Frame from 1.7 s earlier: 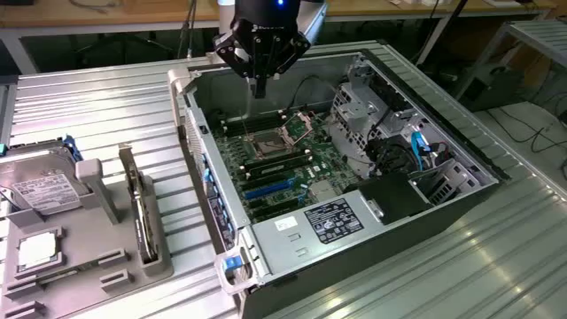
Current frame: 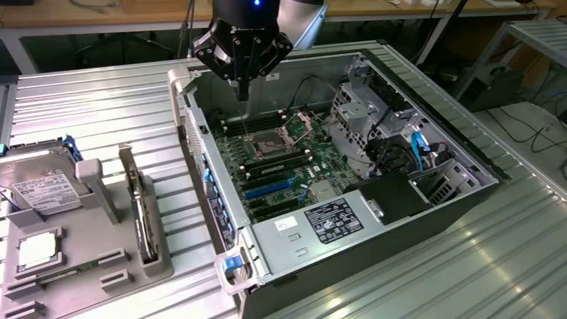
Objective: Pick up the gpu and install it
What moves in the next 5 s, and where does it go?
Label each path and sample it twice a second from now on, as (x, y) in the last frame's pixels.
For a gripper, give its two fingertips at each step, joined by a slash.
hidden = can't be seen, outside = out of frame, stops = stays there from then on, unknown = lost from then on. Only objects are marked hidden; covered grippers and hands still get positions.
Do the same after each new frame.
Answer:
gripper: (243, 97)/(242, 97) (239, 97)/(239, 97) (234, 98)/(234, 98) (229, 99)/(229, 99) (224, 100)/(224, 100) (219, 100)/(219, 101) (215, 101)/(214, 101) (208, 102)/(207, 103) (202, 103)/(202, 103) (196, 104)/(195, 104) (189, 105)/(189, 105)

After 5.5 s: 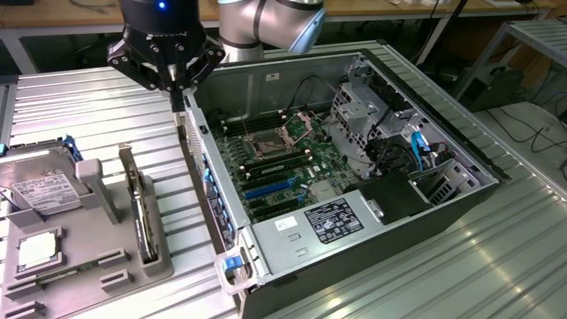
gripper: (180, 107)/(179, 107) (171, 109)/(170, 109) (164, 110)/(164, 110) (156, 111)/(155, 111) (146, 113)/(146, 113) (139, 114)/(138, 114) (131, 115)/(131, 115) (123, 116)/(123, 116) (114, 118)/(114, 118) stops

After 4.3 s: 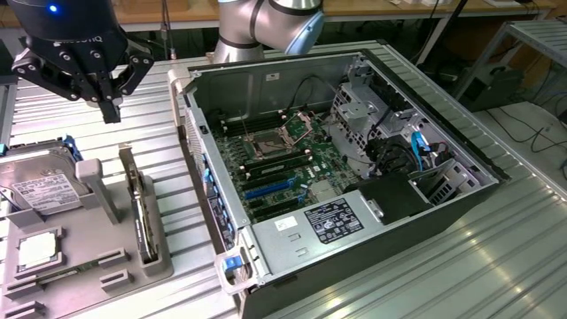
gripper: (114, 118)/(114, 118) (114, 118)/(114, 118) (114, 118)/(114, 118) (127, 116)/(100, 119) (133, 115)/(90, 121) (134, 122)/(89, 130) (136, 133)/(89, 141) (137, 140)/(90, 149) (138, 142)/(91, 151) stops

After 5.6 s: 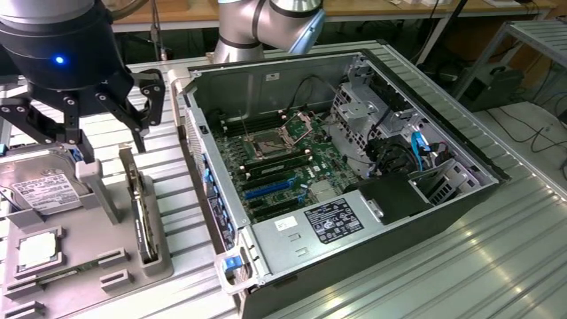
gripper: (140, 148)/(94, 157) (140, 150)/(95, 159) (141, 152)/(96, 161) (142, 154)/(97, 164) (143, 158)/(99, 167) (145, 163)/(102, 172) (146, 167)/(103, 176) (146, 170)/(105, 180) (147, 173)/(106, 184) (148, 176)/(108, 187) (149, 180)/(109, 190)

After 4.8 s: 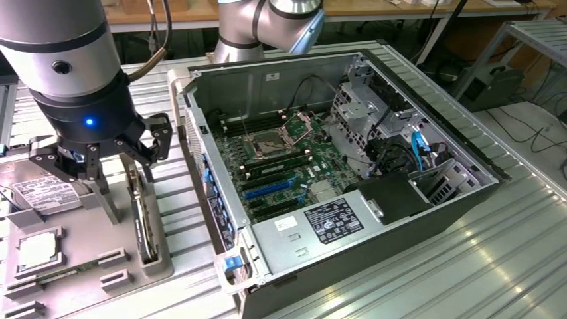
gripper: (149, 178)/(108, 189) (150, 182)/(110, 193) (150, 186)/(111, 197) (151, 189)/(112, 200) (152, 191)/(113, 202) (152, 195)/(113, 205) (153, 198)/(115, 209) (154, 202)/(117, 213) (154, 204)/(118, 215) stops

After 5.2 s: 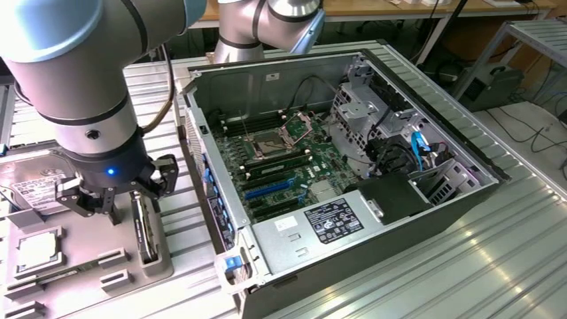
gripper: (156, 208)/(120, 218) (156, 211)/(121, 221) (156, 211)/(122, 222) (157, 214)/(122, 225) (157, 216)/(123, 226) (157, 216)/(123, 226) (157, 216)/(123, 226) (149, 219)/(132, 225) stops

